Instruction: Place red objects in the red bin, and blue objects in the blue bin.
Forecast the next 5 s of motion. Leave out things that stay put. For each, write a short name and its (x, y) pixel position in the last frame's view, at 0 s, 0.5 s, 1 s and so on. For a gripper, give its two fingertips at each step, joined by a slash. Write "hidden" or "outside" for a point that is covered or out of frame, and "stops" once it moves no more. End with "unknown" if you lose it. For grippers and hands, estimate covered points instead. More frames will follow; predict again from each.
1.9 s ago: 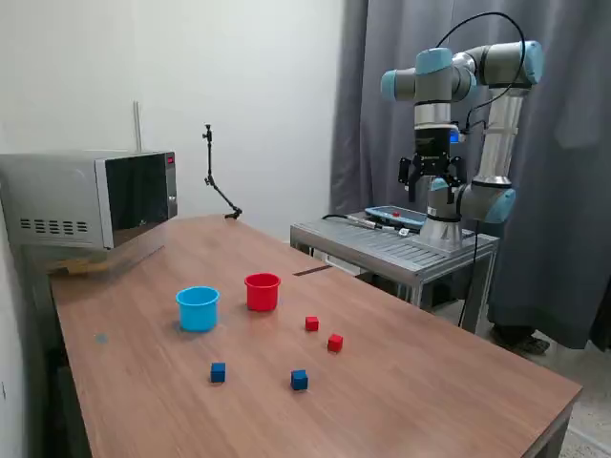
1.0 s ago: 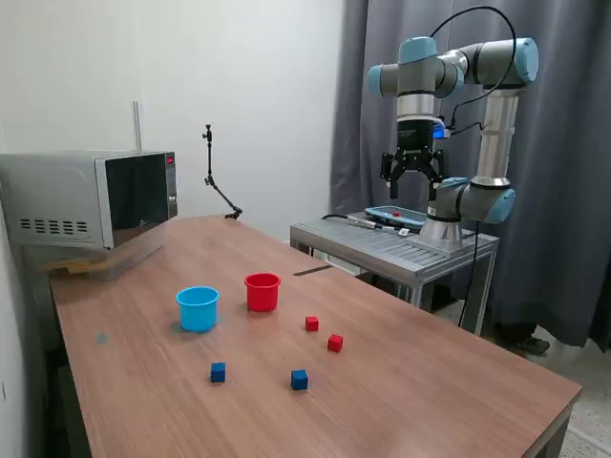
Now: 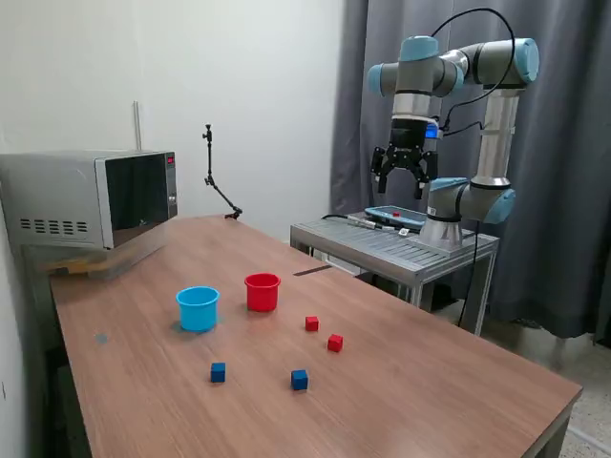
gripper: (383, 194)/(416, 199) (383, 195)/(416, 200) (377, 195)/(410, 200) (351, 201)/(385, 208) (323, 209)/(358, 216) (304, 229)/(342, 236) (288, 258)/(329, 264) (268, 287)/(306, 296) (251, 300)/(281, 313) (235, 312)/(258, 327) (232, 335)/(253, 353)

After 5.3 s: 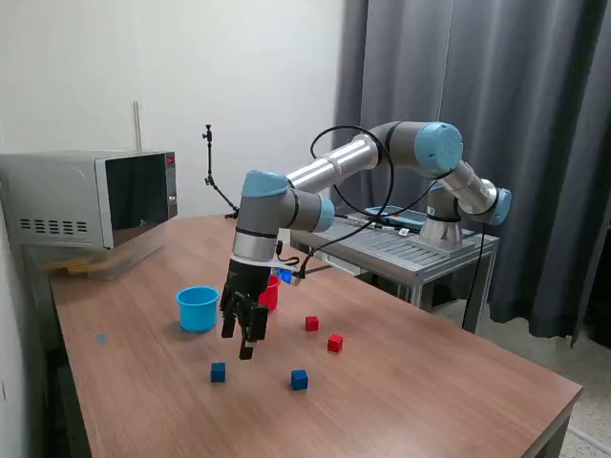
gripper: (227, 339)/(244, 359) (222, 341)/(232, 363) (223, 349)/(232, 372) (223, 351)/(233, 373) (223, 354)/(233, 377) (218, 355)/(227, 378) (217, 358)/(225, 382) (216, 359)/(225, 382) (214, 358)/(223, 381) (218, 376)/(218, 376) (218, 376)/(218, 376)

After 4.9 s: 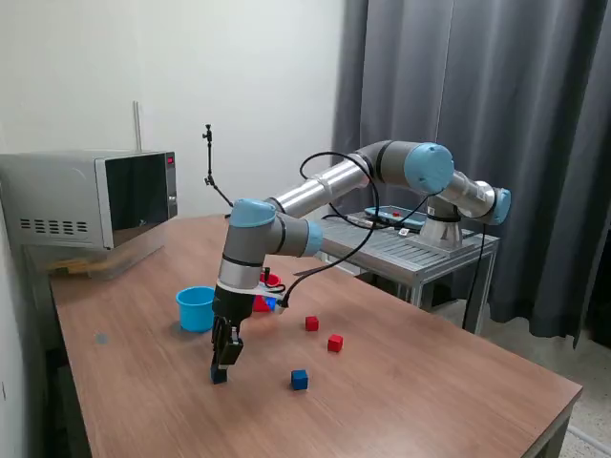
blue cube: (218, 373) (217, 365) (213, 328) (211, 298) (198, 278) (195, 277) (195, 280) hidden hidden hidden hidden
gripper: (218, 376)/(218, 376) (216, 370)/(216, 370) (212, 330)/(212, 330) (210, 299)/(210, 299) (195, 278)/(195, 278) (193, 279)/(193, 279) (195, 284)/(195, 284) (201, 275)/(196, 289) (217, 277)/(217, 292) (276, 298)/(289, 316) (328, 317)/(348, 338)

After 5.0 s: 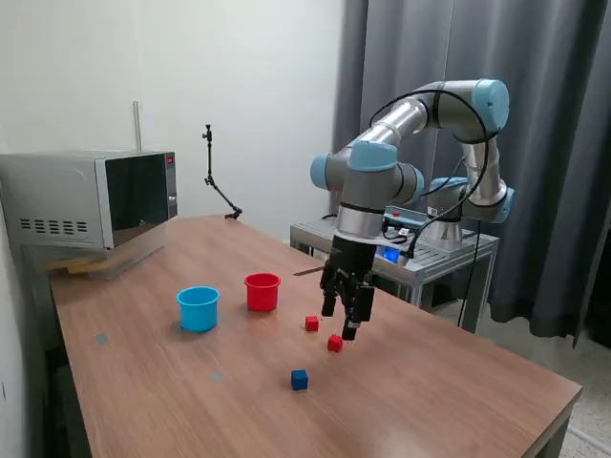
gripper: (328, 317)/(348, 338) (330, 323)/(349, 345) (315, 335)/(335, 358) (308, 348)/(328, 371) (306, 356)/(326, 381) (297, 356)/(315, 381) (293, 359)/(311, 384) (291, 363)/(309, 389) stops

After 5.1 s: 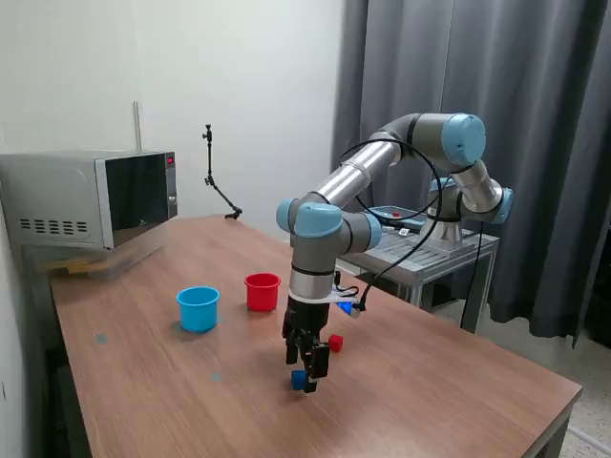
blue cube: (299, 380) (298, 379) (295, 374) (275, 348) (237, 303) (211, 281) (208, 277) hidden hidden hidden hidden
gripper: (292, 365)/(310, 391) (300, 384)/(300, 384) (298, 383)/(298, 383) (276, 348)/(276, 348) (234, 305)/(234, 305) (208, 283)/(208, 283) (208, 282)/(208, 282) (214, 270)/(209, 284) (234, 256)/(232, 270) (286, 266)/(290, 281) (323, 276)/(327, 293)

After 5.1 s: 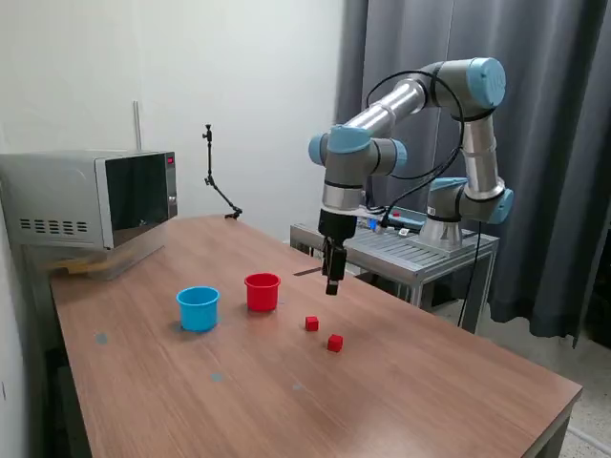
gripper: (328, 277)/(332, 295) (340, 287)/(356, 304) (341, 292)/(371, 304) (338, 302)/(373, 310) (336, 320)/(373, 325) (337, 322)/(373, 328) (330, 329)/(367, 336) (325, 328)/(360, 336) (323, 331)/(358, 339) stops

